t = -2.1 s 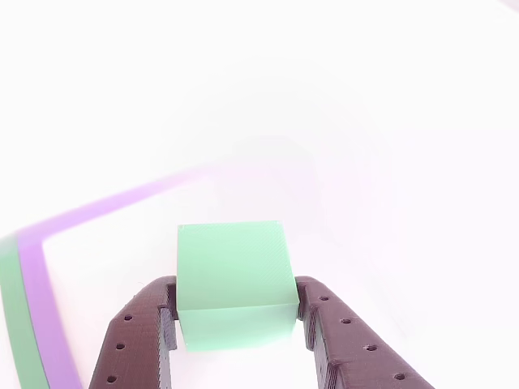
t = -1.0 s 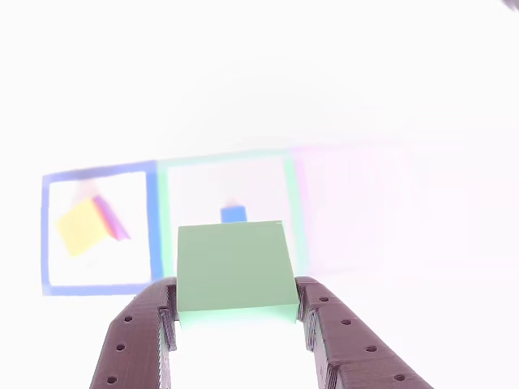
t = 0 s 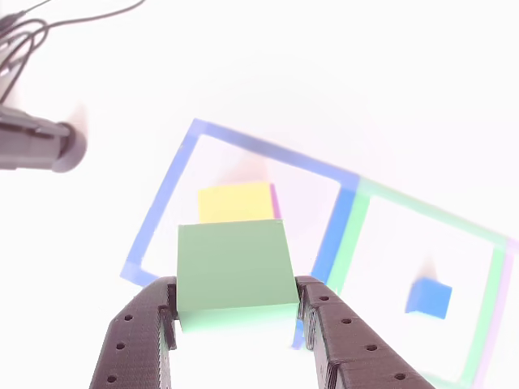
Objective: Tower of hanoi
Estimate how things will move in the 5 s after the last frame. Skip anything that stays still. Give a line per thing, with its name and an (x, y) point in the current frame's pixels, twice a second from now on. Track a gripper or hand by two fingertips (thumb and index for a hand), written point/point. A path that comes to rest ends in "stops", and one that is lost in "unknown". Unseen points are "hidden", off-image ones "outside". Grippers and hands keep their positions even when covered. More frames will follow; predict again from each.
green cube: (237, 284) (237, 284) (237, 284) (237, 283) (225, 275) (214, 302) (189, 257) (158, 205) (82, 189) hidden hidden
small blue cube: (429, 299) (499, 387) (509, 387) hidden (507, 383) (468, 385) (383, 308) (320, 231) (266, 197) (218, 214) (189, 259)
orange block: (237, 223) (251, 326) (251, 324) (250, 321) (234, 312) (220, 327) (196, 270) (167, 213) (98, 198) hidden hidden
large purple block: (242, 231) (255, 342) (255, 342) (253, 340) (241, 330) (229, 339) (204, 277) (176, 217) (111, 202) (43, 233) (2, 280)
robot gripper: (172, 280)/(298, 279) (172, 279)/(298, 278) (172, 279)/(298, 278) (172, 279)/(298, 278) (125, 283)/(297, 279) (148, 282)/(297, 279) (224, 282)/(297, 279) (255, 283)/(297, 280) (184, 281)/(297, 280) (112, 284)/(297, 279) (79, 288)/(297, 279)

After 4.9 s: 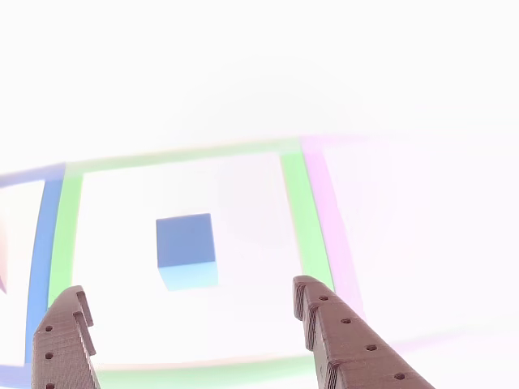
green cube: hidden hidden hidden hidden hidden (29, 282) (105, 241) (206, 195) (248, 223) (254, 290) (254, 326)
small blue cube: (187, 252) (199, 284) (209, 286) (238, 295) (254, 297) stops
orange block: hidden hidden hidden hidden hidden (53, 289) (121, 249) (212, 204) (249, 232) (255, 301) (255, 344)
large purple block: (2, 280) hidden hidden hidden (3, 353) (45, 316) (134, 252) (218, 209) (253, 238) (257, 309) (258, 353)
robot gripper: (79, 288)/(297, 279) (79, 288)/(297, 279) (97, 285)/(297, 278) (166, 279)/(297, 278) (207, 279)/(298, 278) stops

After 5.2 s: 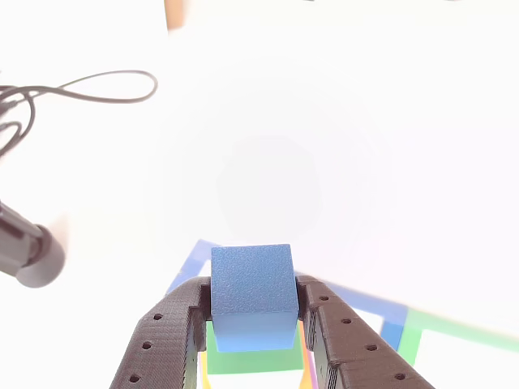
green cube: (254, 340) (242, 338) (231, 335) (219, 332) (207, 284) (195, 267) (183, 297) (152, 321) (96, 345) (10, 376) (7, 378)
small blue cube: (254, 297) (246, 299) (238, 301) (230, 303) (213, 268) (195, 260) (176, 291) (135, 319) (73, 349) (1, 387) hidden
orange block: (255, 361) (245, 359) (235, 357) (225, 355) (212, 298) (202, 273) (194, 299) (171, 318) (123, 337) (33, 366) (28, 369)
large purple block: (259, 370) (250, 369) (241, 368) (233, 366) (220, 305) (210, 276) (204, 298) (187, 312) (145, 325) (54, 351) (48, 353)
robot gripper: (207, 280)/(298, 279) (174, 281)/(298, 279) (142, 282)/(297, 279) (109, 284)/(297, 279) (201, 283)/(297, 279) (256, 283)/(297, 280) stops

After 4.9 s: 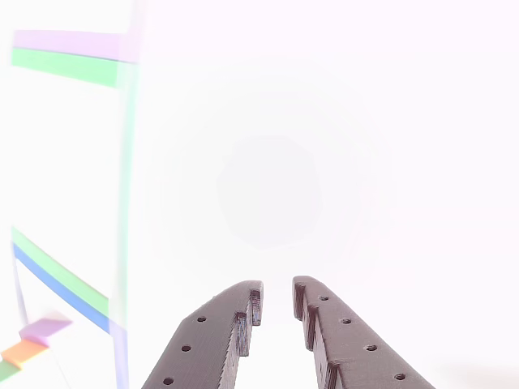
orange block: (28, 369) (28, 369) (28, 369) (28, 369) (28, 369) (28, 369) (30, 370) (17, 170) hidden hidden hidden
large purple block: (48, 353) (48, 353) (48, 353) (48, 353) (48, 353) (48, 353) (62, 355) (44, 172) hidden hidden hidden
human hand: outside outside outside outside outside (44, 336)/(8, 271) (85, 357)/(24, 306) (63, 204)/(14, 170) (38, 44)/(3, 43) outside outside

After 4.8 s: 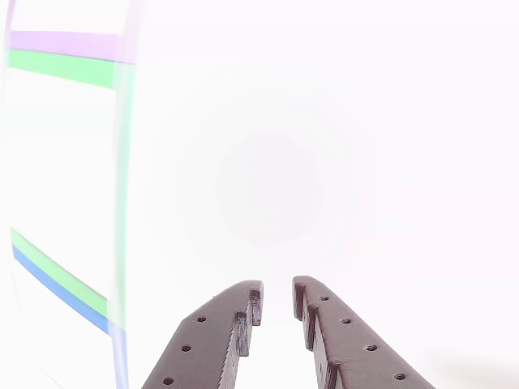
green cube: hidden hidden hidden hidden hidden hidden hidden (401, 297) (332, 300) (215, 305) (176, 318)
small blue cube: hidden hidden hidden hidden hidden hidden hidden (406, 280) (333, 277) (210, 271) (169, 279)
orange block: hidden hidden hidden hidden hidden hidden (517, 206) (443, 269) (328, 314) (218, 320) (181, 335)
large purple block: hidden hidden hidden hidden hidden hidden (514, 220) (438, 279) (324, 325) (217, 335) (181, 348)
robot gripper: (259, 283)/(297, 279) (259, 283)/(297, 279) (259, 283)/(297, 279) (259, 283)/(297, 279) (259, 283)/(297, 279) (259, 283)/(297, 279) (259, 283)/(297, 279) (259, 284)/(297, 280) (188, 289)/(297, 280) (71, 297)/(297, 280) (32, 299)/(297, 279)

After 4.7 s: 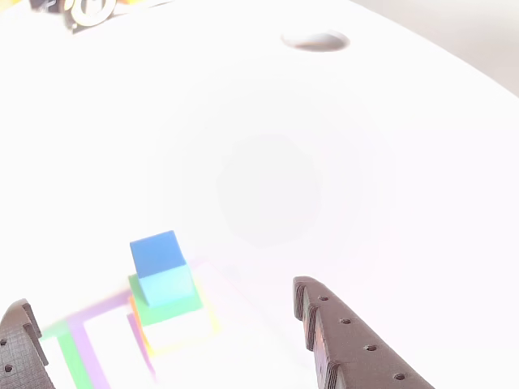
green cube: (169, 306) (181, 326) (194, 345) (206, 365) (218, 360) (229, 357) (256, 361) (281, 374) (333, 296) (404, 233) (475, 224)
small blue cube: (161, 268) (175, 286) (188, 303) (201, 321) (214, 308) (225, 297) (245, 301) (254, 303) stops
orange block: (174, 323) (185, 343) (197, 363) (209, 383) (220, 379) (230, 377) (256, 380) (277, 384) (324, 302) (391, 240) (457, 231)
large purple block: (174, 339) (186, 355) (198, 371) (209, 387) (219, 386) (228, 385) (252, 386) (271, 387) (316, 306) (380, 247) (442, 240)
robot gripper: (24, 301)/(297, 280) (37, 297)/(297, 279) (49, 294)/(297, 279) (62, 291)/(297, 279) (109, 285)/(297, 279) (161, 280)/(297, 279) (194, 280)/(298, 279) (207, 280)/(298, 279) stops

